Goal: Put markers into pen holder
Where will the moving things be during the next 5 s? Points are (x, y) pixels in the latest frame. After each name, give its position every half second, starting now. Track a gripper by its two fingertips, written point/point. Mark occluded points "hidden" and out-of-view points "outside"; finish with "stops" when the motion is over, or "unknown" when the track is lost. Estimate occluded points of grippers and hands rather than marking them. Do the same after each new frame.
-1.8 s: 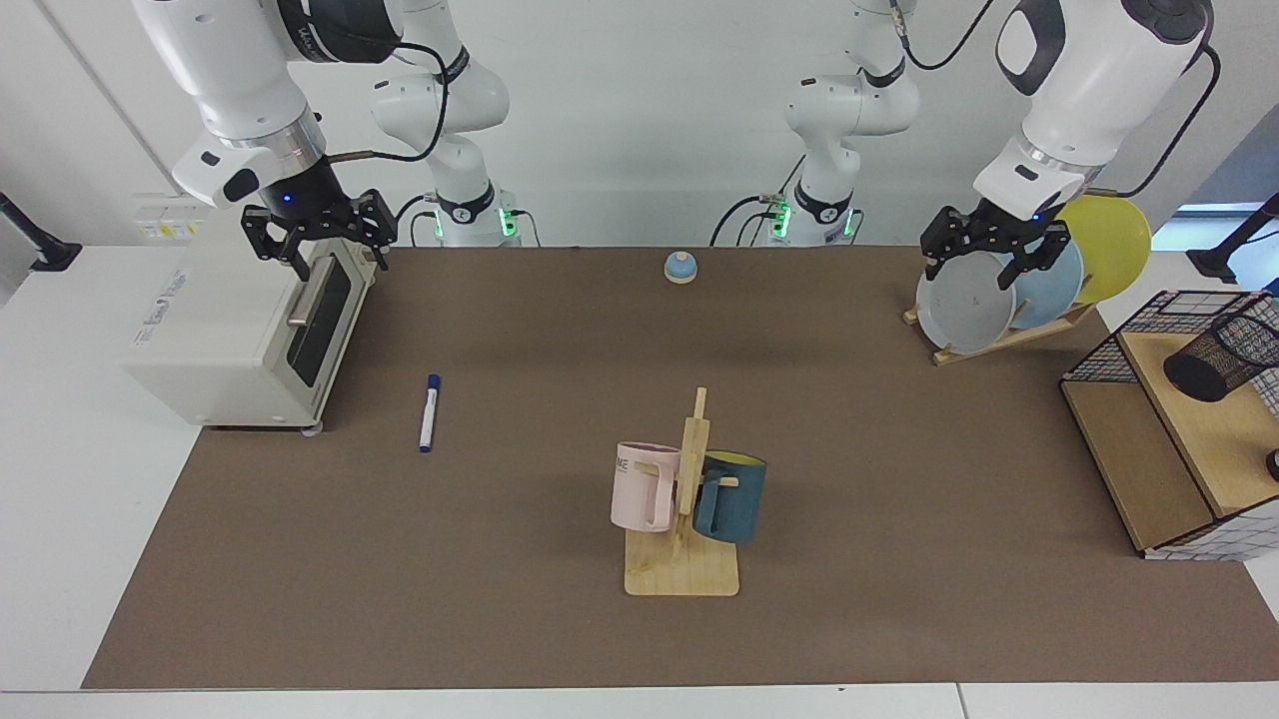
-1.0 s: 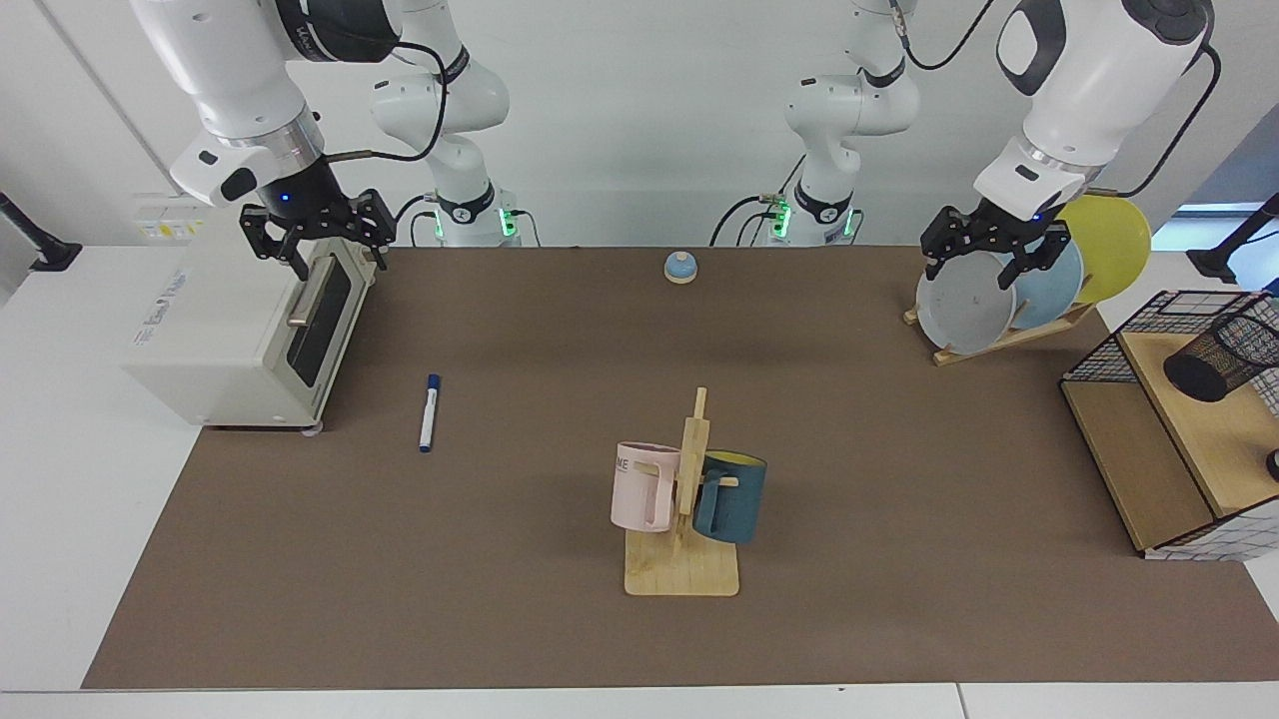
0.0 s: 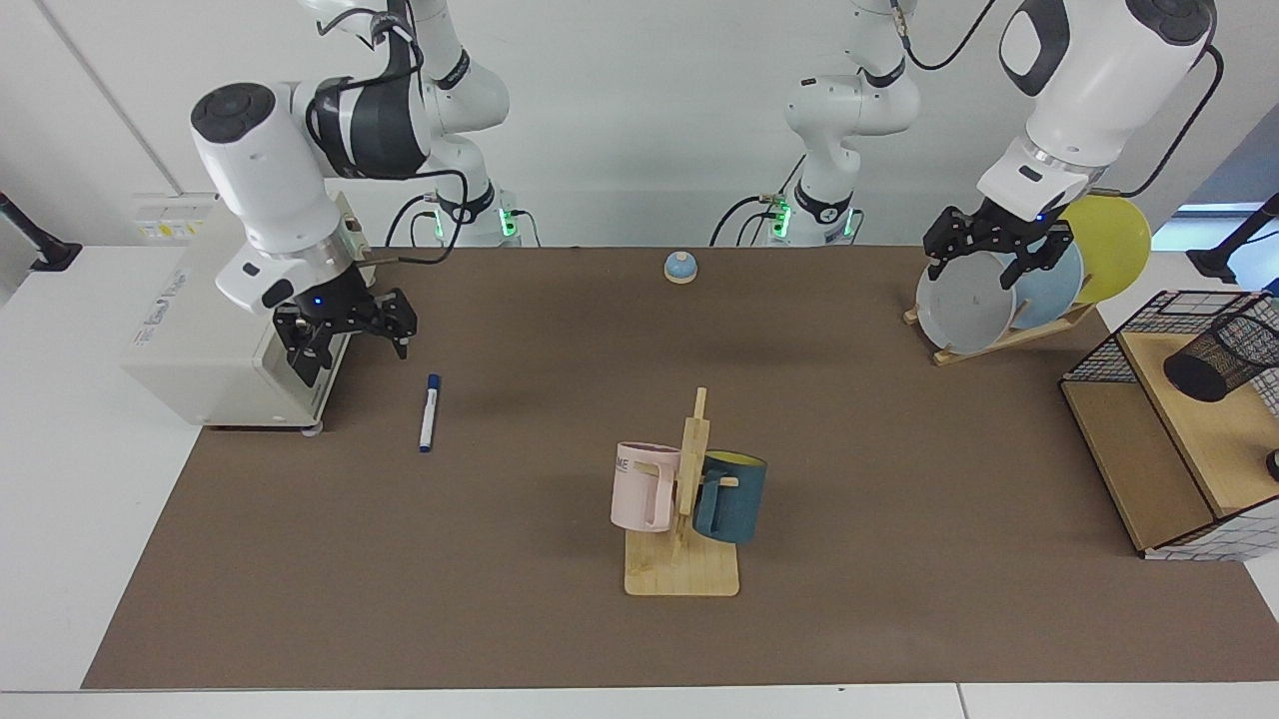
white marker with blue cap: (430, 411) (430, 411) (430, 411) (430, 411) (428, 411) (463, 388) (566, 334) (678, 277) (738, 257) (755, 250) (757, 250)
robot's left gripper: (934, 277)/(1002, 285) (934, 277)/(1002, 285) (934, 277)/(1002, 285) (934, 277)/(1002, 285) (933, 276)/(1001, 284) (931, 274)/(999, 283) (925, 267)/(989, 296) (903, 273)/(938, 322) (856, 275)/(868, 322) (812, 231)/(837, 275) (804, 209)/(834, 246)
robot's right gripper: (334, 368)/(403, 359) (371, 416)/(431, 410) (389, 419)/(444, 416) (391, 426)/(445, 423) (412, 432)/(434, 431) (437, 416)/(446, 417) (553, 351)/(559, 356) (657, 292)/(661, 299) (719, 270)/(722, 278) (736, 260)/(739, 268) (736, 260)/(738, 269)

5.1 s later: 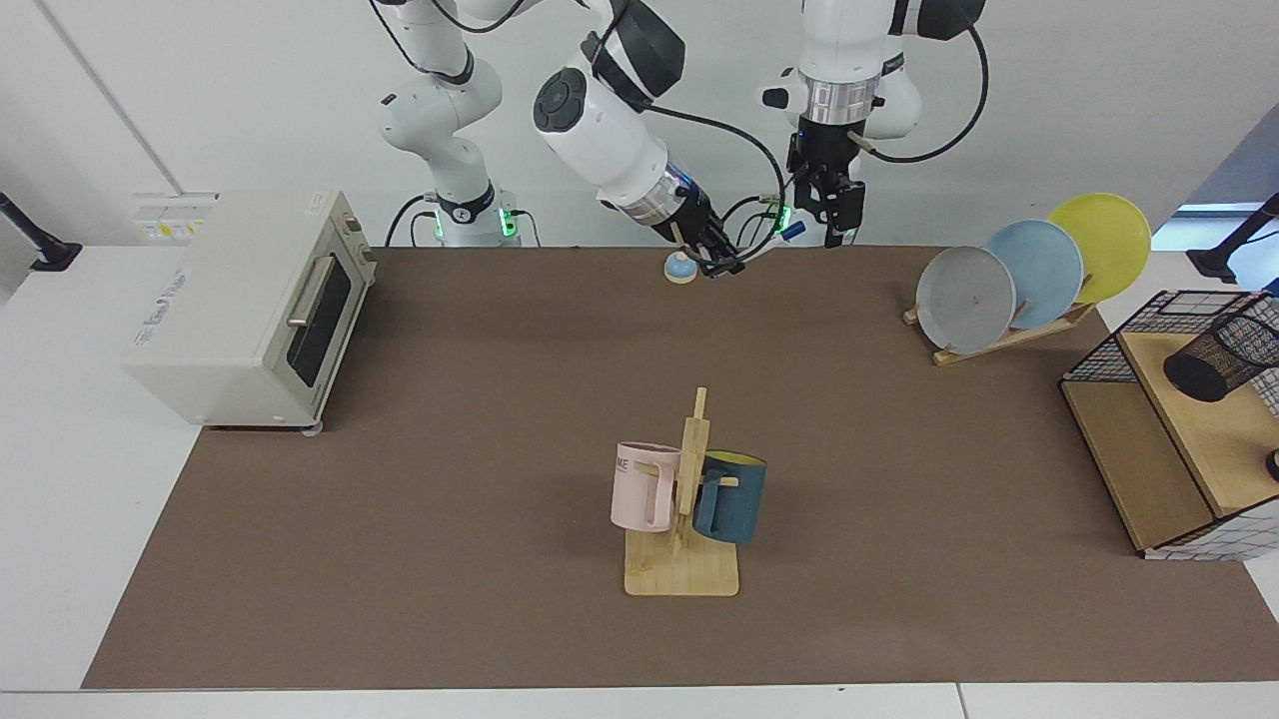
white marker with blue cap: (757, 250) (757, 250) (757, 250) (757, 249) (760, 248) (821, 264) (955, 268) (1063, 286) (1241, 306) (1273, 325) (1272, 344)
robot's left gripper: (802, 209)/(832, 246) (785, 226)/(809, 260) (768, 219)/(792, 255) (775, 240)/(783, 252) (777, 242)/(782, 249) (842, 248)/(849, 256) (980, 247)/(991, 253) (1146, 262)/(1160, 269) outside outside outside
robot's right gripper: (736, 260)/(738, 269) (736, 260)/(738, 269) (735, 261)/(737, 270) (736, 260)/(738, 269) (734, 259)/(740, 272) (675, 240)/(710, 273) (509, 262)/(567, 270) (380, 278)/(447, 275) (306, 264)/(379, 256) (295, 246)/(370, 237) (297, 247)/(371, 238)

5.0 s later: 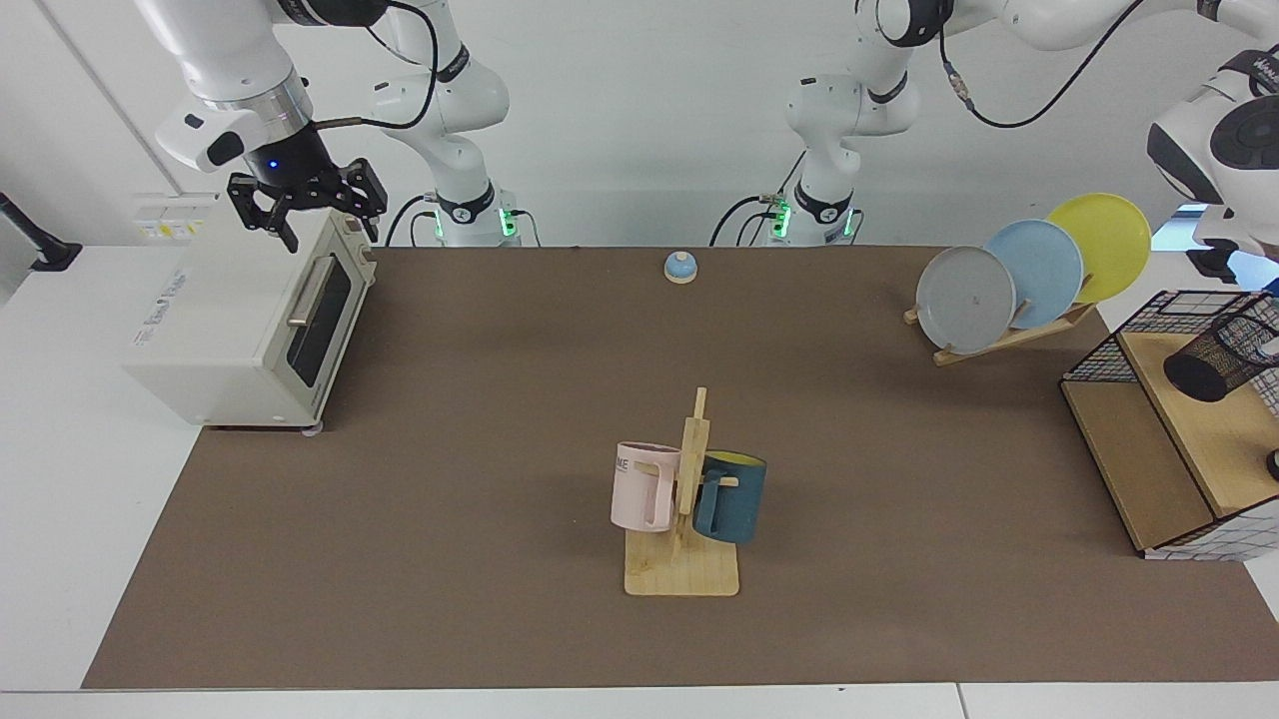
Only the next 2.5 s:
white marker with blue cap: (1273, 344) (1263, 344) (1245, 346) stops
robot's left gripper: outside outside (1128, 324)/(1197, 365) (1022, 351)/(1096, 374) (985, 323)/(1056, 327) (953, 295)/(1021, 301)

